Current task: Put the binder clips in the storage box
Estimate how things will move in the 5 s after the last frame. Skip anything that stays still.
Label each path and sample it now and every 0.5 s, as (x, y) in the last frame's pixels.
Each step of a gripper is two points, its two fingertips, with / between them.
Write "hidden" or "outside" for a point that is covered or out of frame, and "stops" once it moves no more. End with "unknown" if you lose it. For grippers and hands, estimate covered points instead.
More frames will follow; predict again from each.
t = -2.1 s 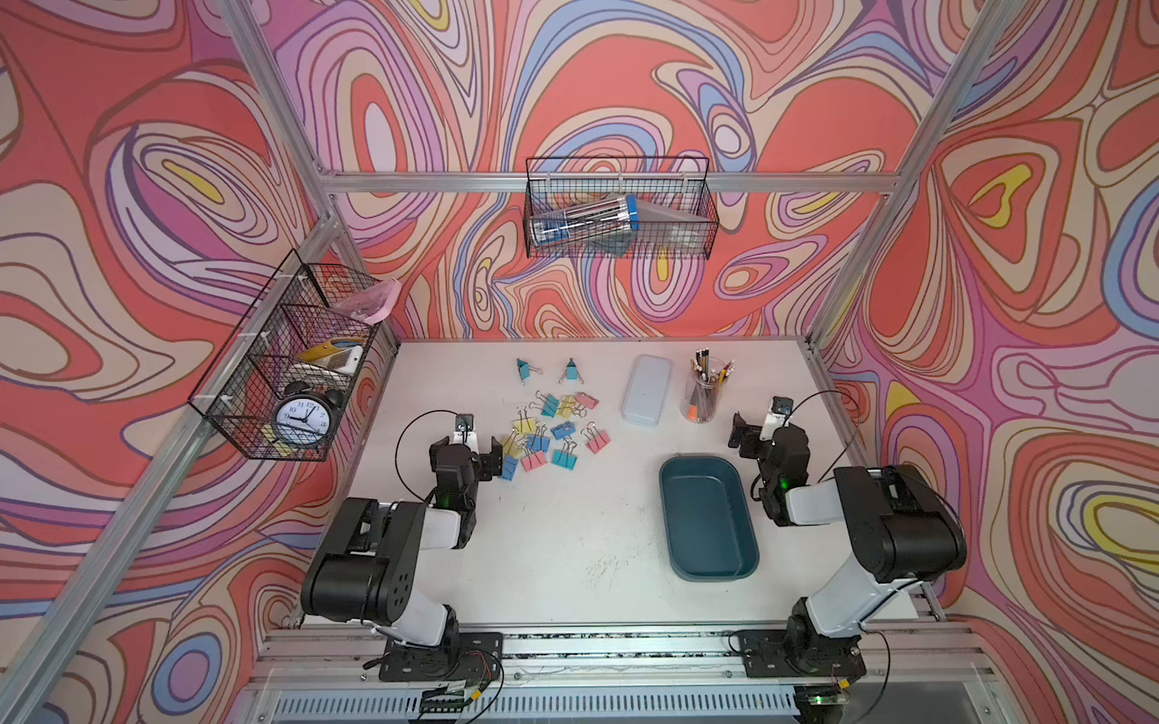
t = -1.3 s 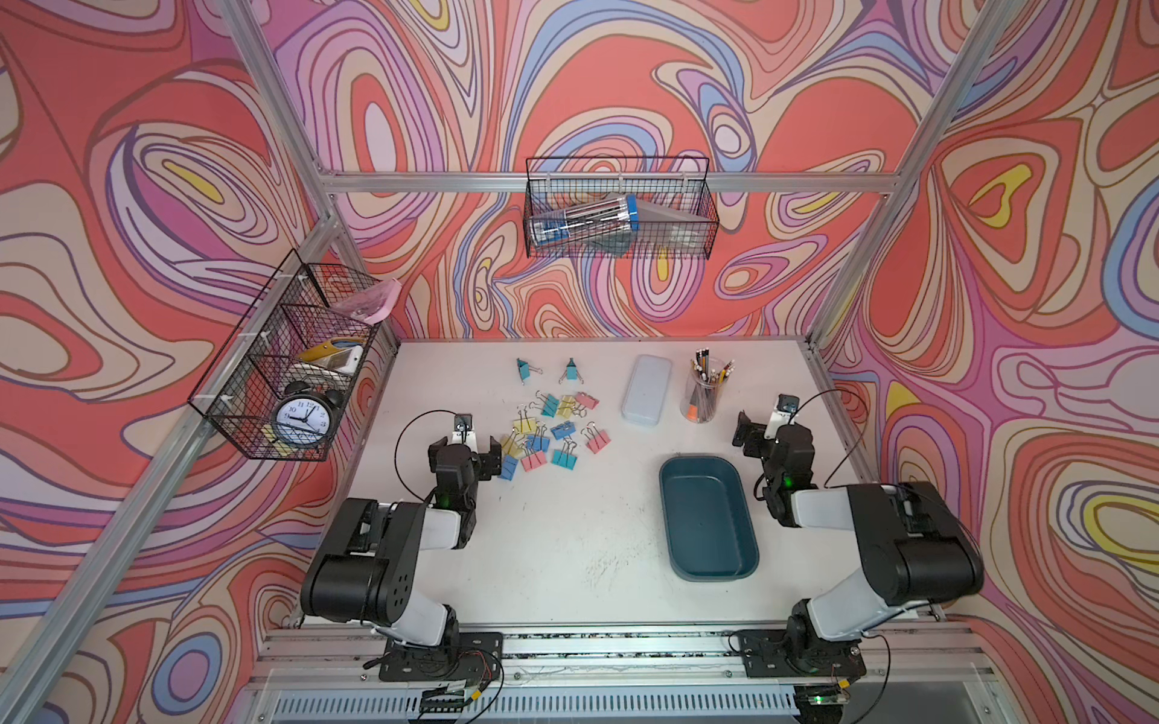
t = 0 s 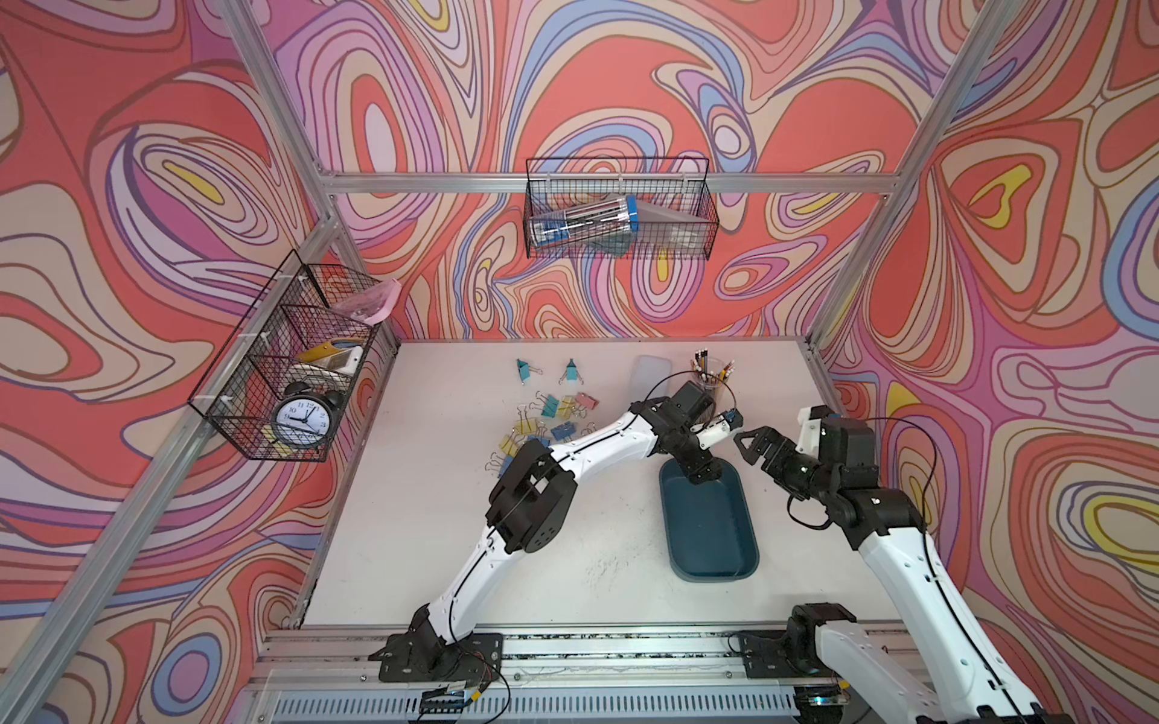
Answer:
teal storage box: (708, 518) (735, 518) (664, 521) (606, 532) stops
pink binder clip: hidden hidden hidden (598, 440) (598, 440) hidden hidden hidden (599, 436) (589, 443) (575, 452)
robot's left gripper: (705, 451)/(720, 477) (701, 465)/(704, 469) (609, 489)/(613, 490) (539, 525)/(544, 524) (533, 509)/(550, 507) (512, 491)/(556, 486) (513, 492)/(560, 489) (518, 492)/(565, 490) stops
robot's right gripper: (738, 438)/(771, 462) (737, 441)/(769, 466) (737, 445)/(765, 472) (672, 457)/(702, 476) (590, 423)/(617, 433) (590, 432)/(604, 436) (599, 431)/(600, 431) (582, 415)/(605, 415) (594, 416)/(614, 408) (588, 419)/(589, 419) (589, 418)/(590, 418)

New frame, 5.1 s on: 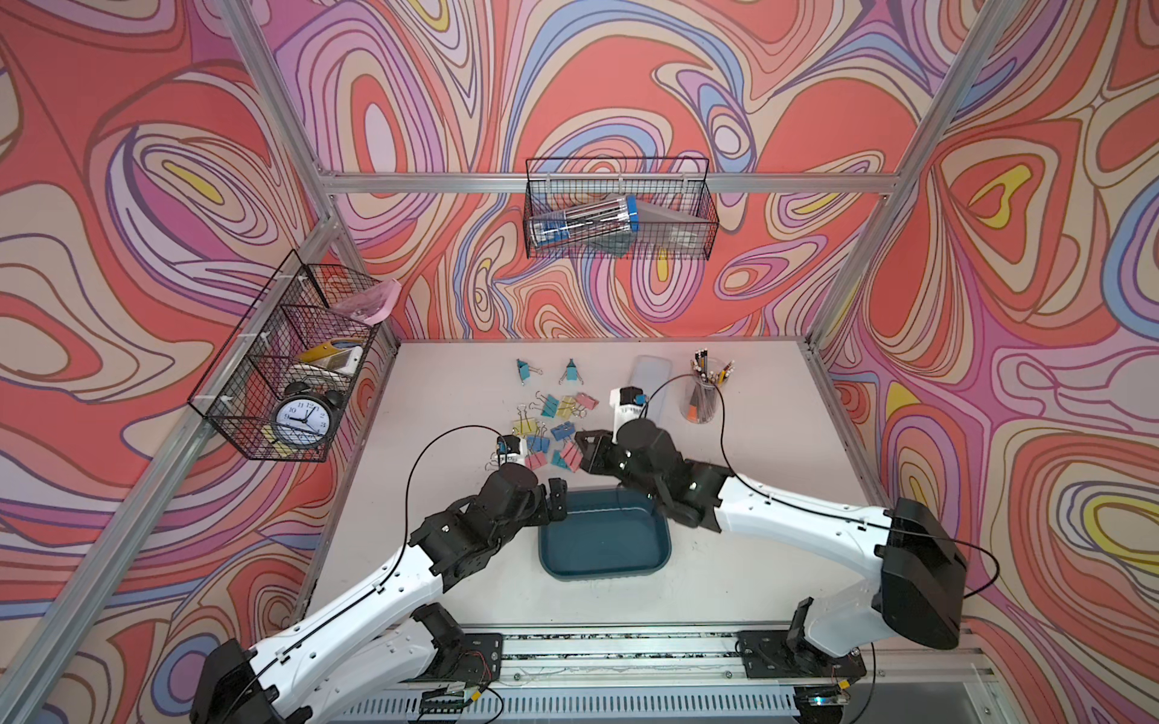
pink binder clip: (572, 454) (566, 490) (565, 517) stops
teal binder clip: (563, 458) (563, 458) (563, 458) (563, 458) (563, 458) (563, 458) (568, 461) (578, 469) (593, 518) (579, 523) (579, 524)
robot's left gripper: (519, 487)/(565, 484) (506, 492)/(551, 483) (505, 491)/(550, 482) (504, 492)/(549, 482) (503, 490)/(548, 481) (503, 492)/(548, 484) (505, 493)/(550, 485) (509, 490)/(553, 483) (513, 491)/(558, 485) (514, 491)/(558, 485) (508, 470)/(538, 459)
robot's right gripper: (578, 435)/(579, 435) (575, 504)/(576, 505) (576, 511)/(576, 512) (562, 504)/(586, 512) (568, 417)/(592, 414) (559, 444)/(570, 441) (562, 442)/(563, 442) (582, 451)/(584, 451) (603, 503)/(604, 503) (588, 509)/(591, 510) (598, 487)/(617, 492)

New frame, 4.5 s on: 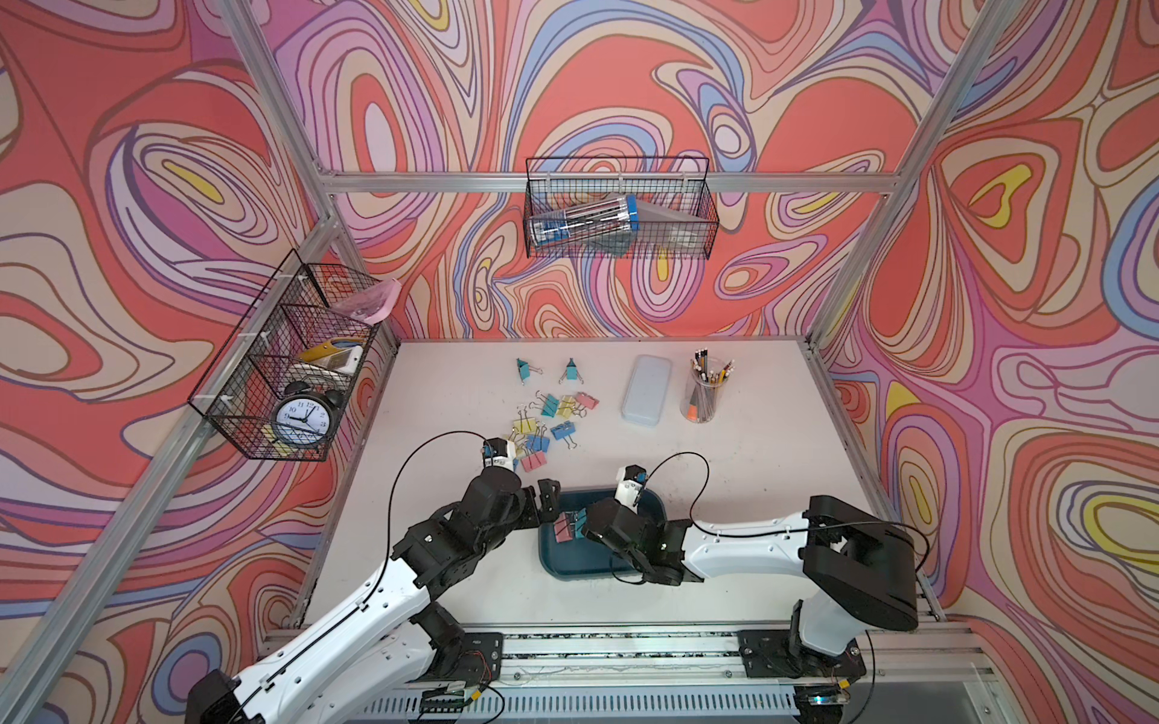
pink binder clip: (532, 460) (532, 460) (532, 460) (534, 459) (538, 457) (541, 445) (552, 514) (554, 519) (556, 527) hidden (558, 530)
robot's left gripper: (514, 491)/(558, 485) (508, 470)/(538, 459) (515, 438)/(533, 435) (525, 444)/(541, 441) (541, 439)/(542, 438) (551, 428)/(553, 428) (566, 495)/(568, 496) (568, 508)/(569, 509) (569, 506)/(584, 513) (486, 453)/(508, 447) (482, 467)/(495, 455)
robot's right gripper: (588, 509)/(591, 510) (598, 487)/(617, 492) (599, 485)/(620, 486) (599, 485)/(619, 486) (601, 485)/(622, 487) (622, 466)/(662, 481) (641, 464)/(678, 485) (638, 470)/(675, 489) (637, 470)/(675, 489) (625, 462)/(663, 480) (624, 464)/(663, 482)

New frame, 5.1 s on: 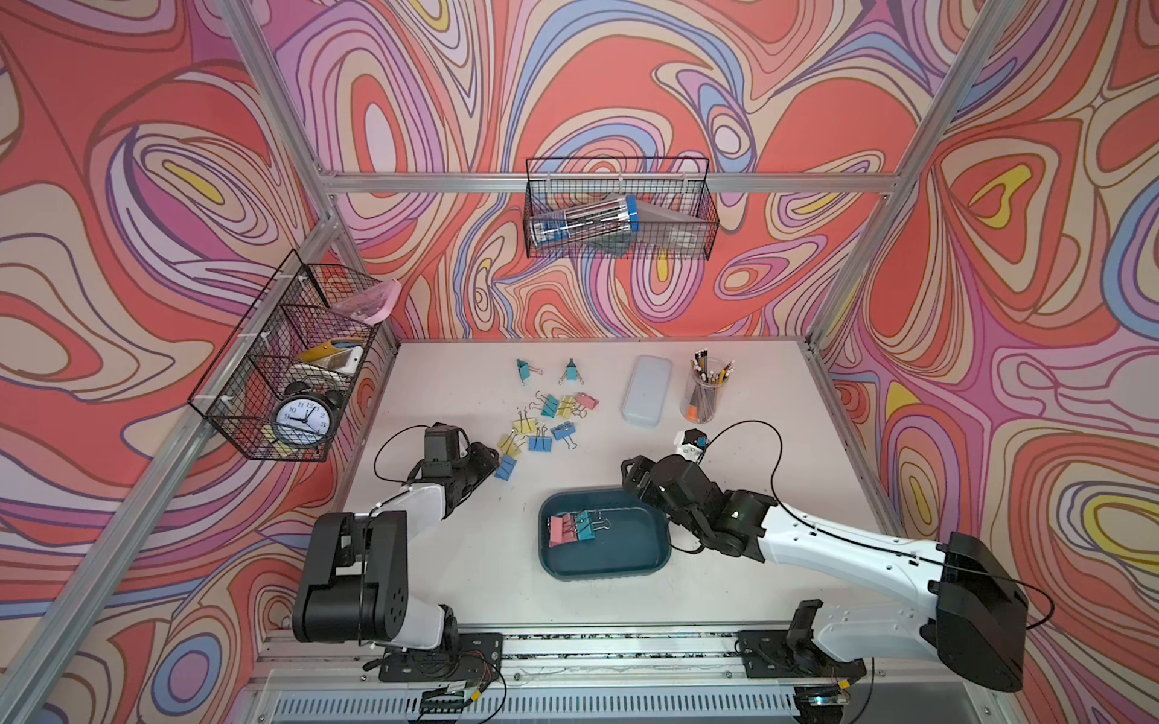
blue binder clip: (505, 467) (505, 464) (536, 472) hidden (558, 539) hidden hidden (554, 556) stops
blue binder clip: (538, 442) (538, 442) (538, 442) (538, 442) (538, 442) (538, 442) (538, 442) (538, 442) (538, 442) (542, 436) (557, 478)
robot's left gripper: (486, 465)/(498, 453) (496, 453)/(497, 452) (523, 454)/(525, 453) (572, 506)/(575, 506) (578, 531)/(580, 532) (570, 540)/(576, 544) (541, 486)/(565, 492) (495, 473)/(524, 465) (490, 479)/(532, 467) stops
robot's right gripper: (625, 465)/(663, 482) (625, 465)/(664, 483) (623, 465)/(661, 483) (632, 464)/(668, 484) (642, 468)/(678, 489) (642, 468)/(678, 489) (597, 440)/(636, 451) (532, 437)/(562, 432) (536, 432)/(547, 430) (538, 428)/(539, 428) (563, 432)/(564, 432)

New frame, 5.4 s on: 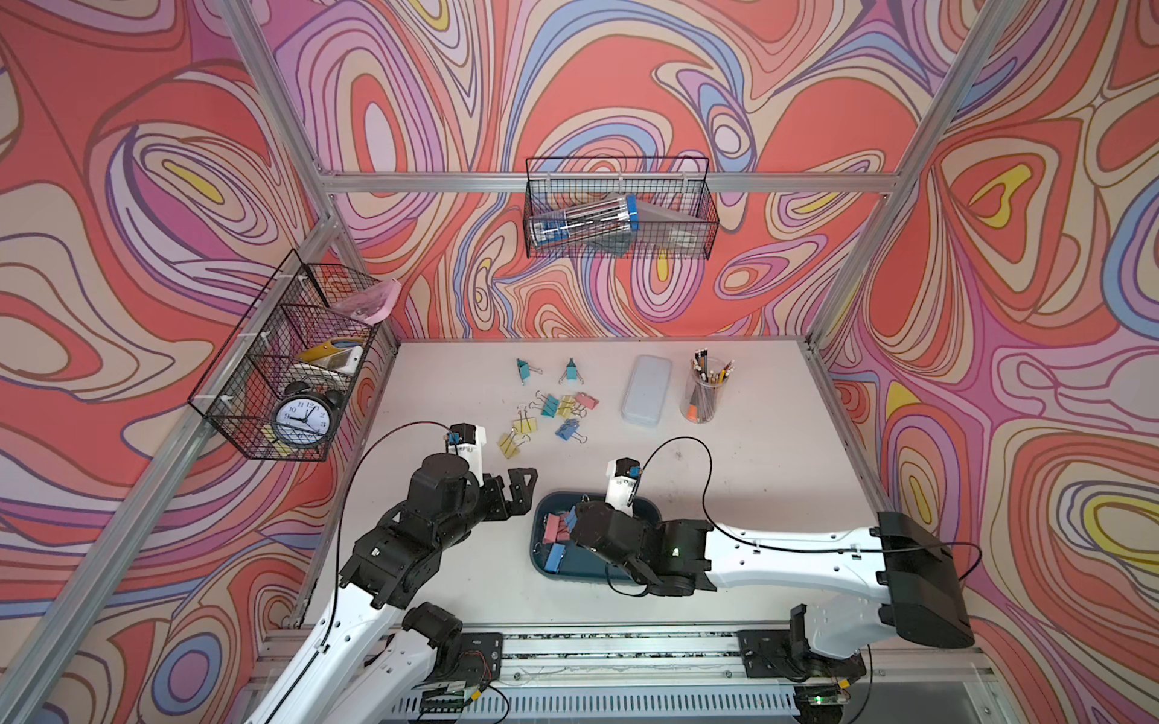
blue binder clip: (570, 521) hidden (573, 554) (577, 555) (578, 556) (578, 556) (578, 556) (578, 556) hidden hidden hidden
yellow binder clip: (509, 443) (509, 443) (509, 443) hidden (509, 443) (509, 446) (524, 436) hidden hidden (592, 570) hidden
robot's left gripper: (491, 477)/(536, 473) (496, 483)/(540, 479) (497, 485)/(541, 477) (499, 456)/(525, 444) (501, 425)/(519, 421) (508, 434)/(516, 433) (510, 428)/(512, 428) (573, 434)/(575, 434) (610, 535)/(612, 536) (593, 551)/(595, 552) (584, 520)/(606, 529)
robot's right gripper: (579, 507)/(581, 507) (589, 535)/(590, 535) (582, 540)/(588, 542) (587, 519)/(611, 526) (598, 504)/(627, 510) (599, 504)/(628, 510) (601, 495)/(636, 505) (640, 464)/(679, 484) (671, 468)/(706, 494) (673, 477)/(707, 504) (625, 445)/(662, 461)

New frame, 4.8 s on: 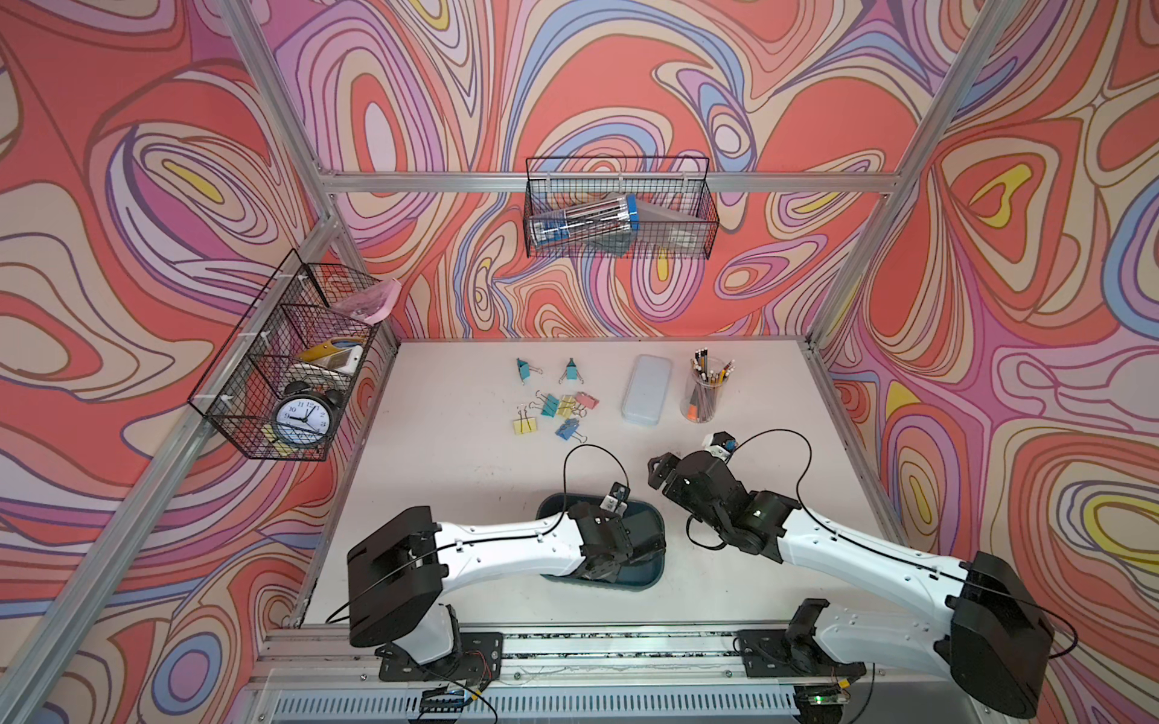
blue binder clip: (569, 429) (569, 429) hidden (567, 429) (579, 402) (620, 476) (613, 529) (602, 537) stops
robot's left gripper: (587, 543)/(599, 549) (549, 477)/(577, 481) (513, 481)/(552, 483) (506, 482)/(556, 487) (505, 479)/(555, 483) (512, 472)/(557, 465) (519, 475)/(558, 460) (519, 478)/(560, 465) (537, 429)/(567, 426) (562, 395)/(586, 400) (570, 401)/(575, 402)
robot's right gripper: (652, 463)/(688, 485) (586, 424)/(624, 435) (565, 424)/(585, 431) (569, 419)/(571, 419) (585, 393)/(586, 393) (633, 467)/(635, 467) (622, 524)/(623, 525) (608, 529)/(611, 530) (630, 497)/(649, 505) (643, 485)/(668, 492) (652, 484)/(678, 492)

